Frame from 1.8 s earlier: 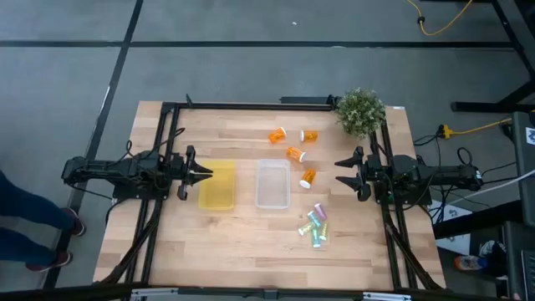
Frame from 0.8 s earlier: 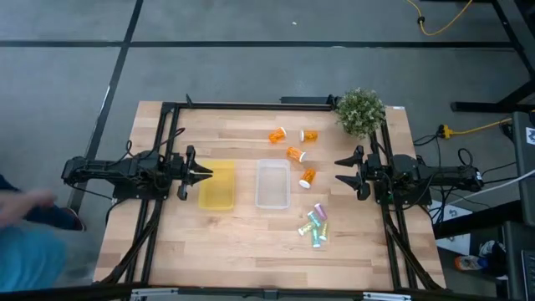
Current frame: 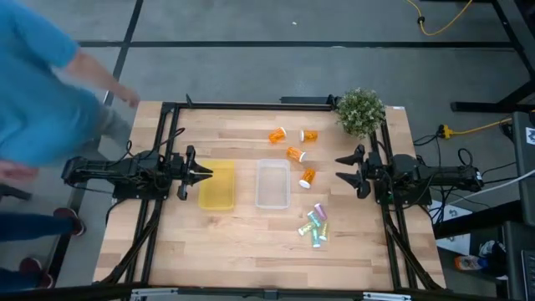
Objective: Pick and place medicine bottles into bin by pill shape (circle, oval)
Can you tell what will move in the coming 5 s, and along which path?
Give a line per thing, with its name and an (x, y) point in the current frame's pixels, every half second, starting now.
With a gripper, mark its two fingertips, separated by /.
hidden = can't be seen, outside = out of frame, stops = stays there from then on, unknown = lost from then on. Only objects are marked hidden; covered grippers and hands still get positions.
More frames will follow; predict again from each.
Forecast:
robot's right gripper: (336, 172)/(335, 160) (339, 165)/(338, 154) (348, 143)/(350, 135) (348, 142)/(350, 134) (342, 146)/(346, 138) (341, 148)/(346, 139) (336, 161)/(338, 151) (330, 159)/(335, 151) (328, 159)/(334, 152) (327, 178)/(331, 171) (320, 184)/(322, 174)

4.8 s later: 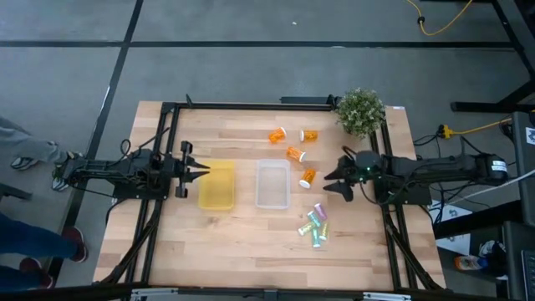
robot's right gripper: (323, 188)/(324, 180) (323, 174)/(330, 166) (321, 172)/(331, 168) (318, 177)/(327, 172) (317, 181)/(327, 176) (312, 182)/(321, 176) (309, 176)/(320, 173) (311, 172)/(319, 164) (313, 187)/(308, 176) stops

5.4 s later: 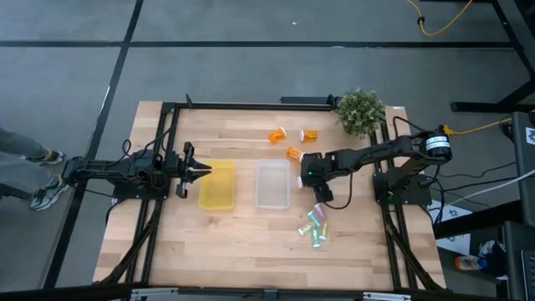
orange pill bottle: (307, 181) (307, 178) (283, 164) (251, 174) (231, 182) (220, 190) (215, 194) stops
robot's left gripper: (212, 169)/(211, 171) (212, 168)/(211, 171) (212, 169)/(211, 171) (212, 168)/(211, 171) (212, 168)/(211, 171) (212, 168)/(211, 171) (210, 174)/(210, 177) (210, 179)/(210, 182) stops
robot's right gripper: (311, 187)/(309, 178) (312, 184)/(312, 176) (287, 170)/(288, 161) (253, 184)/(254, 174) (226, 187)/(226, 178) (223, 188)/(225, 176) (233, 180)/(236, 169) (300, 176)/(305, 166) (316, 192)/(322, 182) (318, 214)/(326, 207) (313, 224)/(321, 216)

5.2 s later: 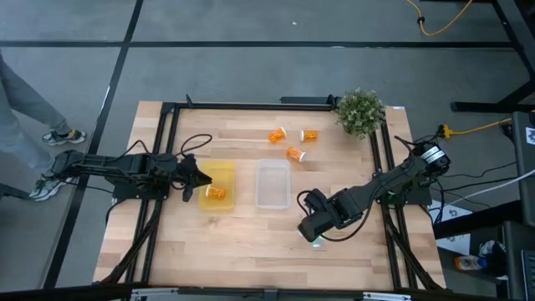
small purple bottle: hidden hidden hidden hidden hidden hidden hidden (288, 176) (278, 175) (272, 184) (271, 185)
robot's right gripper: (312, 223)/(320, 216) (312, 224)/(320, 218) (328, 213)/(336, 206) (332, 203)/(340, 196) (320, 215)/(328, 211) (321, 212)/(329, 208) (315, 192)/(319, 190) (280, 178)/(283, 175) (277, 175)/(282, 170) (280, 184)/(285, 178) (291, 198)/(295, 193)

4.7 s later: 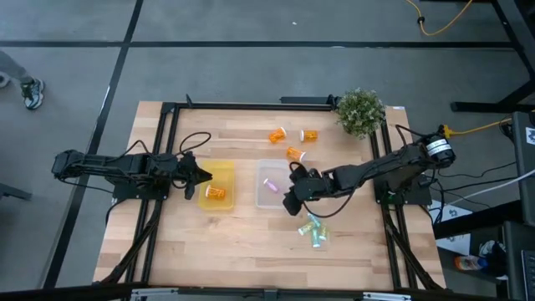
small teal bottle: (316, 238) (316, 238) (316, 238) (316, 238) (316, 238) (316, 238) hidden (318, 247) stops
robot's right gripper: (285, 195)/(290, 190) (300, 207)/(305, 201) (312, 225)/(316, 219) (314, 228)/(317, 222) (310, 230)/(314, 222) (309, 231)/(315, 222) (309, 228)/(316, 219) (311, 220)/(317, 213) (316, 214)/(321, 209) (318, 203)/(320, 201) (309, 189)/(309, 189)

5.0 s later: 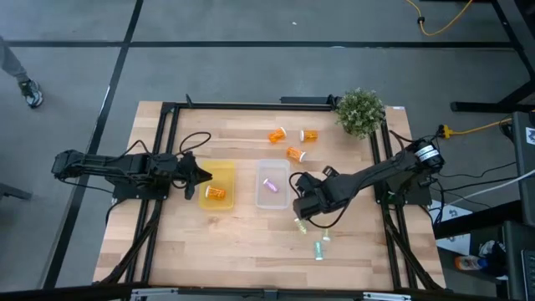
small teal bottle: hidden hidden (322, 198) (322, 199) hidden hidden hidden hidden (276, 178) stops
robot's right gripper: (309, 189)/(309, 189) (332, 184)/(337, 179) (344, 185)/(353, 181) (324, 199)/(330, 193) (322, 203)/(328, 197) (321, 203)/(324, 199) (309, 182)/(312, 179) (279, 175)/(283, 170) (283, 183)/(290, 175) (303, 224)/(311, 216) (302, 228)/(309, 221)

